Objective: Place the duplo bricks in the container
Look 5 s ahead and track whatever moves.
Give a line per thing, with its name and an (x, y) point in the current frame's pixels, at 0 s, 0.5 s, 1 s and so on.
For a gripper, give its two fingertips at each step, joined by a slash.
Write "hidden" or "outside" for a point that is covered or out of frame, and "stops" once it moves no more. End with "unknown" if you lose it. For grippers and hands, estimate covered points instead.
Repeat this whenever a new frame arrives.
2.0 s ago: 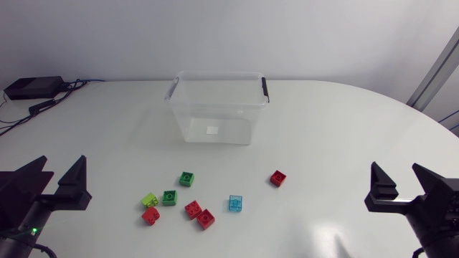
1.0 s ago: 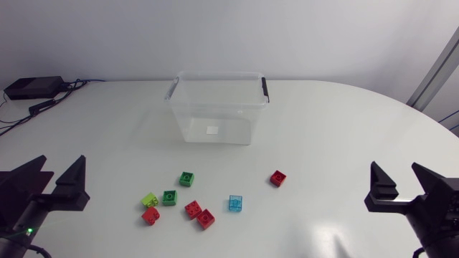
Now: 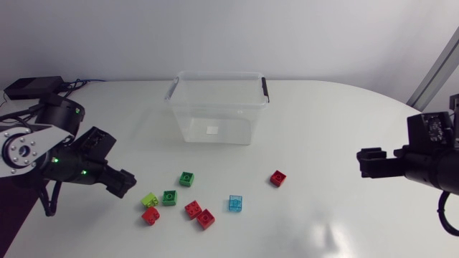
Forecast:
lime green duplo brick: (150, 201) (150, 201) (150, 201) (151, 200) (151, 181) (162, 116) (177, 102) (195, 122) (199, 124) (198, 124) (192, 125)
red duplo brick: (151, 216) (151, 216) (153, 218) (158, 229) stops
dark red duplo brick: (278, 178) (278, 178) (278, 178) (278, 178) (278, 177) (278, 172) (269, 147) (254, 109) (249, 90) hidden (232, 123)
robot's left gripper: (112, 174)/(137, 188) (131, 190)/(147, 210) (144, 198)/(155, 216) (153, 205)/(157, 211) (152, 194)/(155, 200) (161, 118)/(166, 122) (178, 81)/(184, 83) (178, 77)/(194, 82) (150, 98)/(170, 112) (150, 175)/(163, 198) (155, 215)/(160, 242)
robot's right gripper: (355, 156)/(395, 154) (325, 173)/(354, 162) (305, 172)/(331, 161) (279, 191)/(299, 176) (273, 185)/(286, 174) (276, 182)/(283, 176) (270, 159)/(278, 153) (253, 116)/(262, 110) (244, 89)/(253, 85) (237, 97)/(253, 89) (246, 122)/(270, 105)

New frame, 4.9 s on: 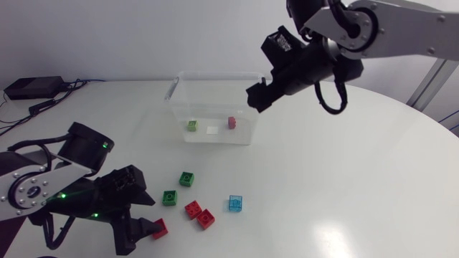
lime green duplo brick: (192, 125) (192, 125) (192, 125) (192, 125) (192, 125) (192, 125) (198, 122) (202, 120) stops
red duplo brick: (158, 229) (159, 226) (160, 204) (163, 154) (169, 110) (184, 92) (190, 112) (191, 130) stops
translucent blue duplo brick: (235, 204) (235, 204) (235, 204) (235, 204) (236, 197) (241, 165) (241, 116) hidden (222, 130) (214, 132) hidden
green duplo brick: (170, 198) (170, 198) (170, 198) (170, 198) (170, 198) (170, 198) (170, 198) (170, 198) (170, 198) (170, 198) (160, 168)
robot's left gripper: (154, 209)/(160, 236) (156, 224)/(160, 248) (158, 228)/(160, 239) (153, 170)/(157, 180) (172, 102)/(179, 109) (186, 85)/(193, 89) (173, 71)/(193, 80) (148, 124)/(165, 144) (158, 173)/(165, 199) (168, 191)/(171, 216) (170, 194)/(171, 203)
robot's right gripper: (247, 106)/(271, 92) (246, 177)/(265, 153) (238, 211)/(251, 183) (233, 221)/(243, 194) (235, 214)/(240, 202) (246, 186)/(251, 177) (244, 111)/(252, 103) (237, 91)/(245, 86) (233, 98)/(253, 86) (230, 160)/(253, 136) (215, 218)/(234, 190)

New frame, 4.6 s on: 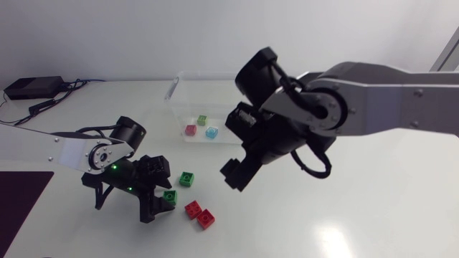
red duplo brick: (191, 130) (191, 130) (191, 130) (191, 130) (191, 130) (194, 129) (202, 130) stops
green duplo brick: (170, 198) (158, 161) (146, 123) (133, 86) (169, 70) (210, 125) (247, 136) (245, 136) (238, 135) stops
red duplo brick: (206, 219) (206, 219) (206, 219) (206, 219) (213, 202) (233, 126) (242, 82) (234, 93) (217, 125) stops
red duplo brick: (193, 209) hidden hidden hidden (193, 209) (193, 209) (193, 209) (193, 209) (193, 209) (194, 194) (199, 118)
robot's left gripper: (171, 192)/(173, 215) (165, 188)/(167, 197) (144, 142)/(148, 151) (139, 87)/(145, 94) (176, 63)/(182, 68) (181, 74)/(196, 84) (180, 133)/(194, 153) (182, 170)/(193, 194) (188, 197)/(195, 224) (189, 211)/(192, 221) (195, 127)/(201, 135)
robot's right gripper: (228, 178)/(250, 153) (210, 221)/(230, 193) (201, 234)/(221, 209) (198, 229)/(214, 211) (208, 216)/(216, 208) (230, 126)/(240, 122) (236, 86)/(245, 85) (232, 90)/(250, 88) (247, 84)/(275, 80) (269, 158)/(295, 147) (274, 219)/(296, 201)

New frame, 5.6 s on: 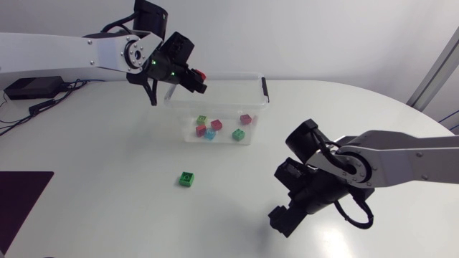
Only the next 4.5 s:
red duplo brick: (199, 76) (195, 124) (192, 130) (192, 130) (192, 130) (192, 130) (192, 128) stops
green duplo brick: (186, 179) (186, 179) (186, 179) hidden hidden (183, 74) hidden (197, 135) stops
robot's left gripper: (196, 80)/(203, 86) (171, 100)/(190, 115) (172, 159)/(189, 174) (179, 178)/(193, 189) (182, 130)/(190, 135) (182, 82)/(191, 86) (172, 81)/(195, 90) (102, 55)/(142, 66) (40, 88)/(91, 100) (14, 116)/(69, 127)
robot's right gripper: (271, 228)/(292, 208) (273, 213)/(296, 193) (293, 186)/(319, 168) (313, 184)/(342, 166) (334, 169)/(367, 152) (366, 151)/(407, 136) (389, 145)/(437, 131) (405, 152)/(458, 140) (404, 155)/(458, 144) (404, 161)/outside

